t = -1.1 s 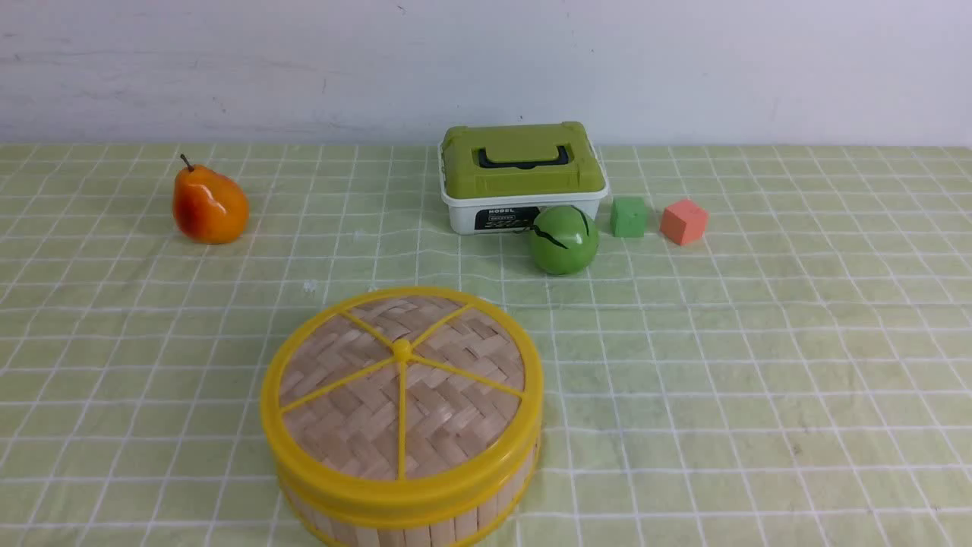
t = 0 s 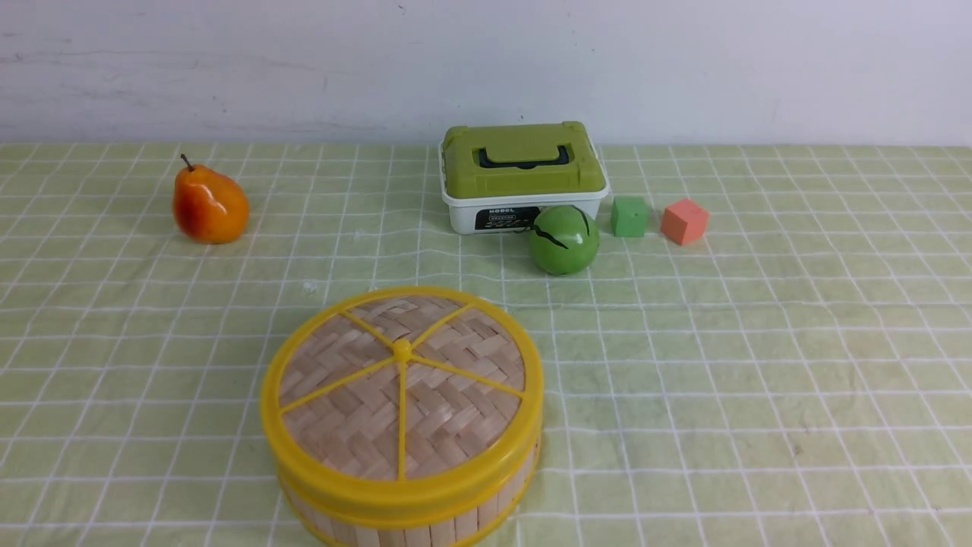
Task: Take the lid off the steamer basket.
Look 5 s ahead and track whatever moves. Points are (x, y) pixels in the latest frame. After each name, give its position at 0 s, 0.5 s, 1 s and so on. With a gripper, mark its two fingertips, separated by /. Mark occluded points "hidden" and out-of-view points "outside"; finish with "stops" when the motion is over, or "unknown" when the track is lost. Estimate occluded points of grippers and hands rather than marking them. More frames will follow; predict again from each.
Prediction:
woven steamer lid with yellow rim: (403, 398) (403, 398) (403, 398) (403, 398) (403, 398) (403, 398) (403, 398) (403, 398) (403, 398) (510, 348) (713, 255)
robot's right gripper: outside outside outside outside outside (890, 257)/(893, 256) (530, 280)/(536, 275) (372, 341)/(421, 301) (381, 362)/(407, 341) (407, 333)/(416, 325) (686, 181)/(698, 174)

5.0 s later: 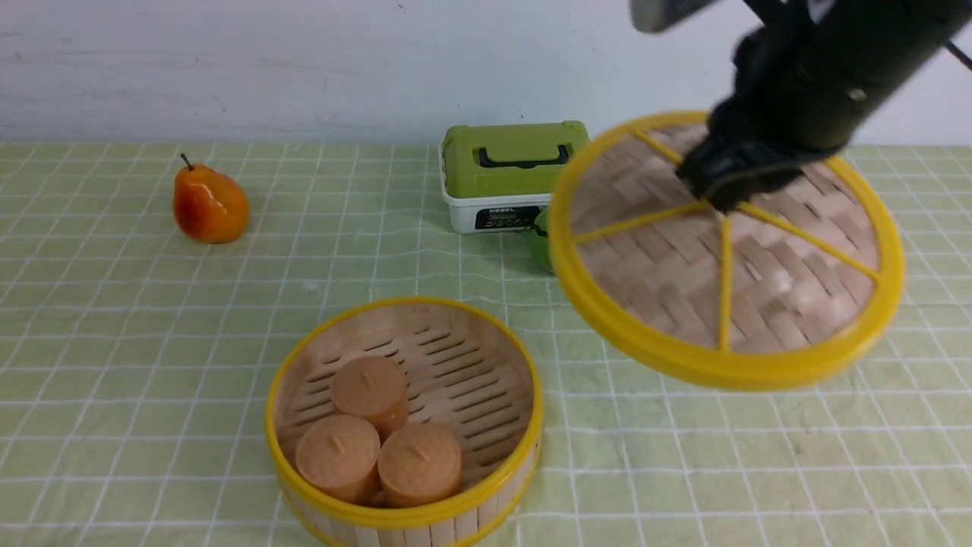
woven steamer lid with yellow rim: (726, 249) (750, 399) (717, 433) stops
robot's right gripper: (696, 187)/(708, 180) (729, 380)/(740, 376) (729, 339)/(777, 326) outside outside outside outside outside stops

